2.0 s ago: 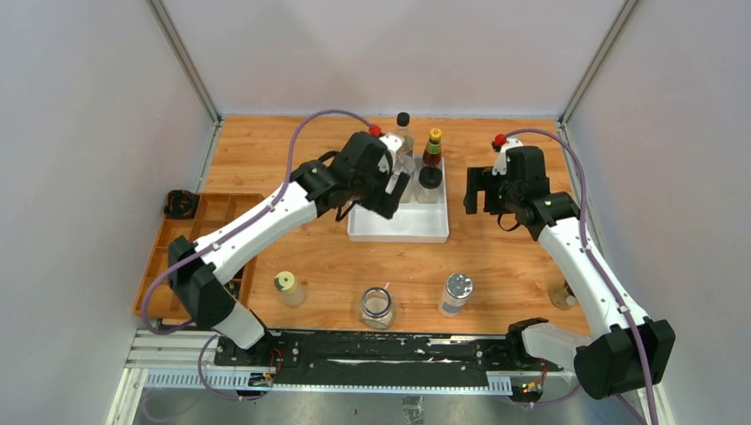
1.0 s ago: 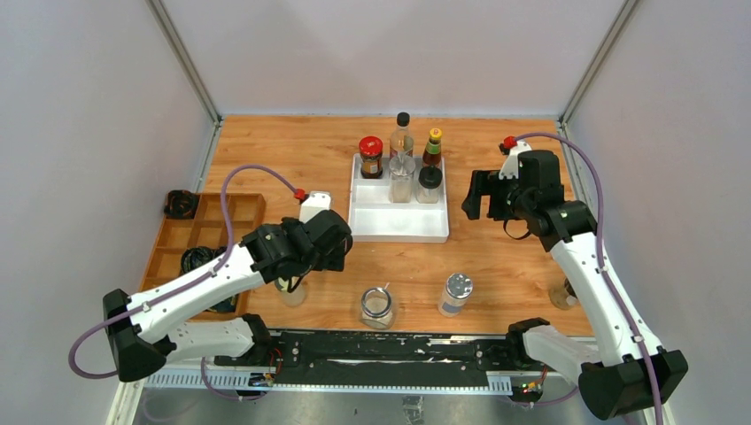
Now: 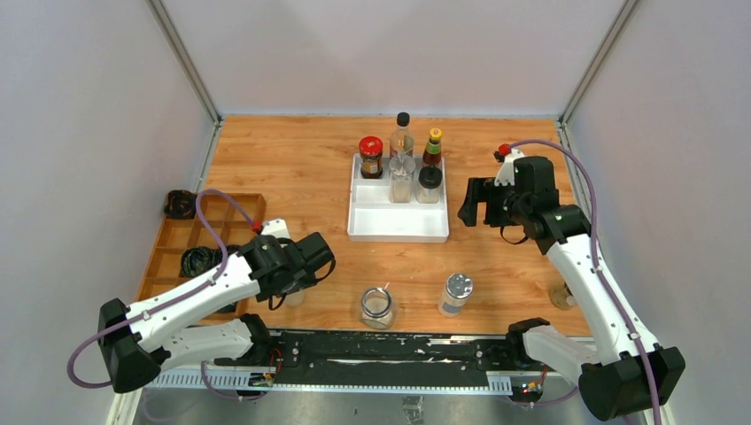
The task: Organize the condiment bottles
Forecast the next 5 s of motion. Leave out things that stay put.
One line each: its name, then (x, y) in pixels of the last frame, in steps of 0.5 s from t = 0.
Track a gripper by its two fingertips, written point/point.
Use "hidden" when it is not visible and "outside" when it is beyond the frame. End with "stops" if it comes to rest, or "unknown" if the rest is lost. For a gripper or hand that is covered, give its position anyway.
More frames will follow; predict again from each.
small yellow-capped spice bottle: (289, 289) (289, 289) (293, 285) (312, 255) (342, 198) (359, 181) (366, 180) (366, 186) (371, 178) (371, 185) (370, 187)
robot's left gripper: (269, 290)/(302, 279) (270, 284)/(297, 275) (278, 281)/(298, 276) (301, 245)/(321, 242) (331, 183)/(352, 185) (348, 164)/(367, 169) (357, 164)/(375, 170) (358, 172)/(375, 177) (361, 163)/(378, 167) (362, 170)/(379, 174) (360, 177)/(377, 181)

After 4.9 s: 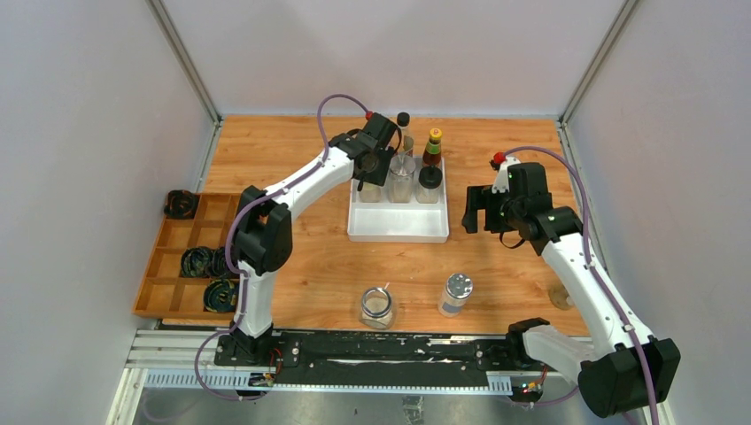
wide round glass jar: (377, 308) (377, 308) (377, 308) (377, 308) (377, 308) (377, 308) (377, 308) (377, 308) (378, 305) (375, 296) (367, 288)
robot's left gripper: (360, 176)/(377, 180) (360, 178)/(377, 182) (353, 177)/(379, 184) (340, 167)/(368, 172) (346, 245)/(371, 260) (352, 289)/(373, 311) (360, 293)/(380, 316) (366, 294)/(385, 317) (365, 291)/(385, 313) (361, 282)/(382, 302) (358, 274)/(379, 292)

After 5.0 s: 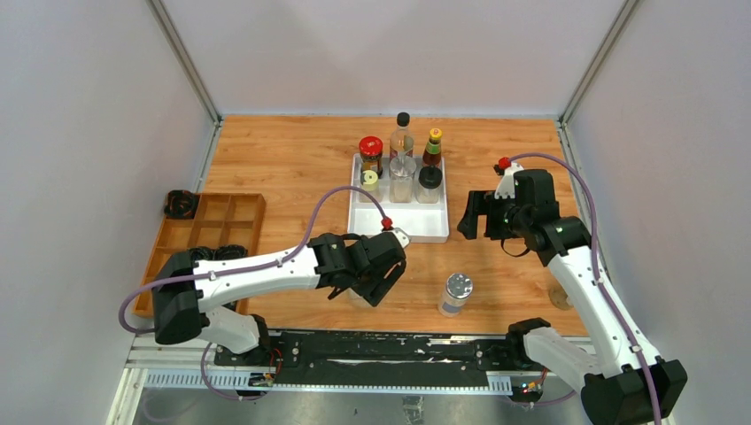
wide round glass jar: (366, 289) (378, 270) (381, 230) (379, 222) (377, 215) (374, 215) stops
robot's left gripper: (357, 274)/(379, 293) (370, 254)/(394, 270) (370, 216)/(395, 228) (369, 206)/(394, 216) (364, 199)/(389, 207) (362, 202)/(386, 211) (359, 204)/(382, 212) (357, 204)/(381, 212) (356, 204)/(380, 212) (353, 203)/(380, 212) (353, 189)/(380, 198)

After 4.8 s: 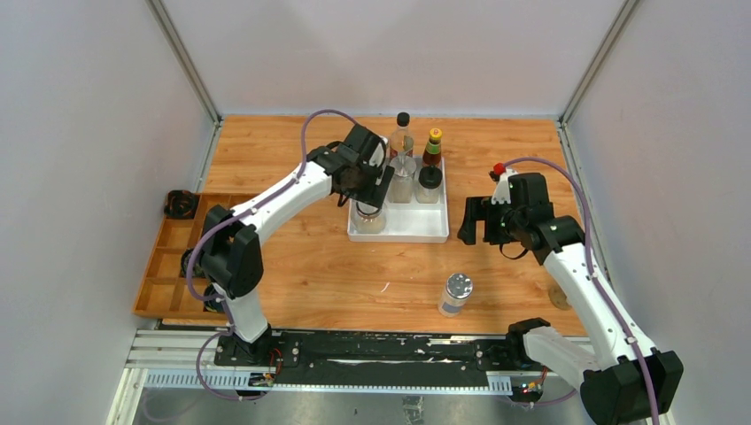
robot's left gripper: (354, 194)/(381, 203) (354, 191)/(381, 202) (326, 238)/(356, 255) (323, 257)/(351, 271) (342, 260)/(369, 274) (360, 255)/(387, 270) (362, 250)/(388, 266) (358, 247)/(384, 263) (360, 251)/(386, 267) (365, 249)/(393, 263) (361, 245)/(390, 259)
robot's right gripper: (459, 234)/(490, 232) (477, 226)/(511, 223) (484, 248)/(519, 244) (482, 259)/(515, 256) (467, 254)/(497, 251) (424, 255)/(455, 239) (426, 253)/(459, 238) (423, 264)/(456, 248) (441, 269)/(476, 258) (441, 275)/(474, 263) (429, 286)/(460, 268)

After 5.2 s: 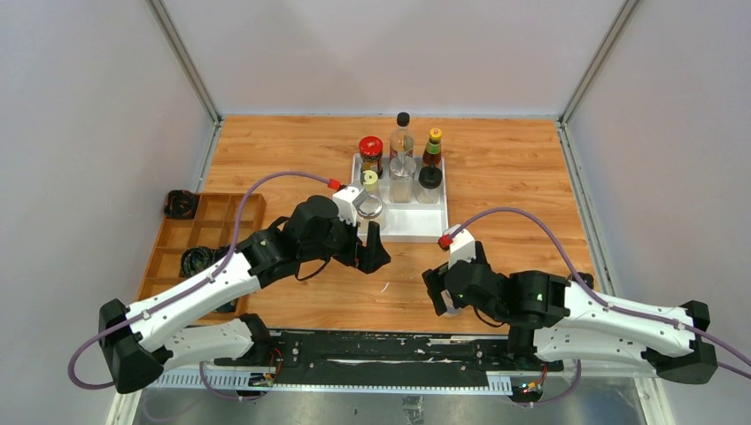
silver-lidded shaker with blue label: (455, 294) (456, 294) (456, 295) (457, 296) (455, 280) (446, 243) (434, 215) (419, 197) (408, 203) (403, 208) (402, 209)
robot's left gripper: (363, 244)/(390, 258) (368, 250)/(394, 264) (369, 251)/(394, 266) (368, 255)/(393, 268) (367, 255)/(392, 269) (364, 255)/(389, 269) (359, 258)/(385, 273) stops
robot's right gripper: (429, 289)/(461, 270) (445, 282)/(476, 270) (451, 283)/(478, 273) (452, 286)/(475, 278) (444, 271)/(468, 262) (440, 225)/(464, 216) (429, 181)/(452, 174) (410, 177)/(432, 170) (398, 188)/(418, 180) (393, 195)/(412, 187) (389, 197)/(413, 187)

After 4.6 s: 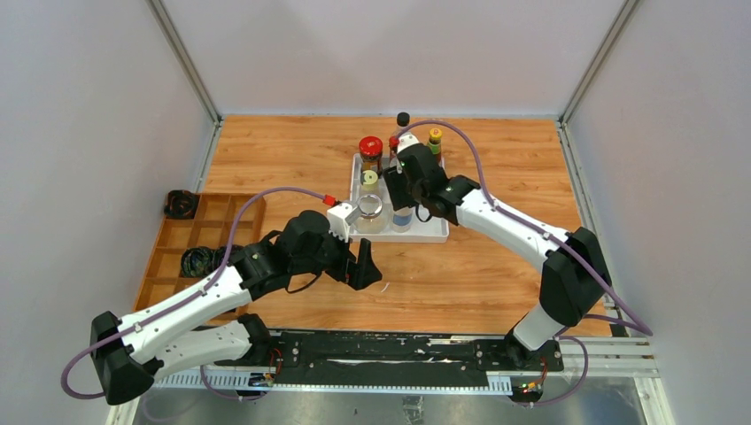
robot's left gripper: (356, 260)/(382, 275) (357, 261)/(382, 276) (357, 261)/(382, 276) (360, 263)/(386, 278) (405, 237)/(431, 255) (489, 236)/(512, 261) (558, 259)/(574, 290) (569, 262)/(583, 295) (574, 271)/(584, 293) (537, 271)/(551, 303) (435, 252)/(460, 279)
robot's right gripper: (392, 196)/(411, 188) (388, 197)/(414, 186) (397, 191)/(426, 179) (456, 212)/(491, 203) (489, 204)/(529, 196) (542, 215)/(583, 205) (512, 244)/(549, 234) (500, 244)/(537, 235) (496, 246)/(531, 237) (497, 238)/(536, 231) (446, 200)/(489, 198)

